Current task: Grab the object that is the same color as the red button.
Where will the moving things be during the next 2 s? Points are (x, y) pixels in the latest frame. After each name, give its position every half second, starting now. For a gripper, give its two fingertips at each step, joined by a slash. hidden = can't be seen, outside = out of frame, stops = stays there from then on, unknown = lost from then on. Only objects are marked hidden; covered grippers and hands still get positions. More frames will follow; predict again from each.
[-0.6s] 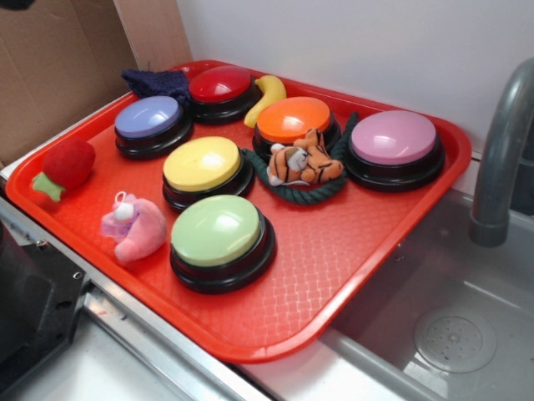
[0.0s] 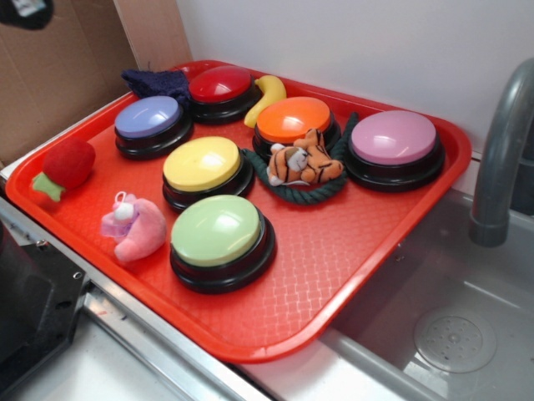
robot's right gripper: outside/(31, 13) (20, 39)/(70, 46) (21, 109)/(75, 111) (46, 155)/(97, 157) (62, 175)/(101, 176)

